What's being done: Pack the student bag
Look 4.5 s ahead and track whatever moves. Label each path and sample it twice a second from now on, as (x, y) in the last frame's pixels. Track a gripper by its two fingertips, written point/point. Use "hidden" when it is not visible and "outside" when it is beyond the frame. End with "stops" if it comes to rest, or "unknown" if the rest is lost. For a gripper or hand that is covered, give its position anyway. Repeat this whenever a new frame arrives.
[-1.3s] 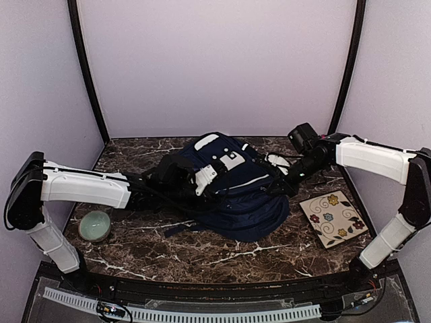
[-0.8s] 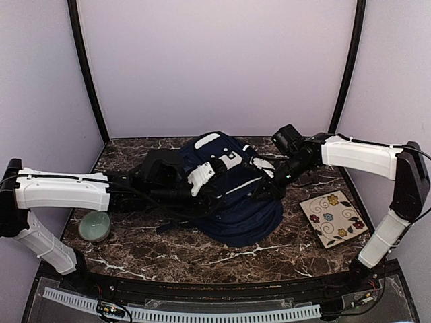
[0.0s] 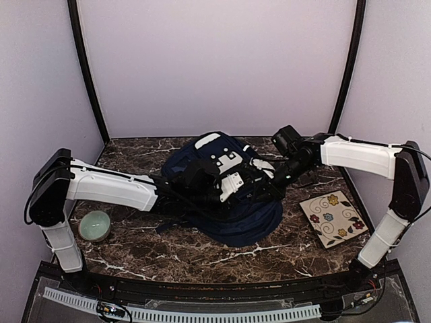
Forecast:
navy blue backpack with white trim: (224, 189) (216, 191) (213, 193) (213, 193) (212, 194) (209, 194) stops
left gripper: (251, 193)/(249, 198) (228, 200)/(225, 205) (230, 197)/(226, 206) (248, 198)/(245, 207) (245, 197)/(242, 202) (238, 200)/(236, 204) (237, 201)/(235, 205) (228, 195)/(225, 200) (212, 181)/(208, 190) (160, 160)/(161, 168)
right gripper: (252, 196)/(255, 199) (264, 190)/(266, 193) (256, 197)/(258, 200) (255, 197)/(257, 200) (260, 193)/(262, 195) (259, 191)/(261, 193) (255, 189)/(257, 192) (263, 176)/(268, 180) (281, 151)/(289, 158) (297, 139)/(305, 149)

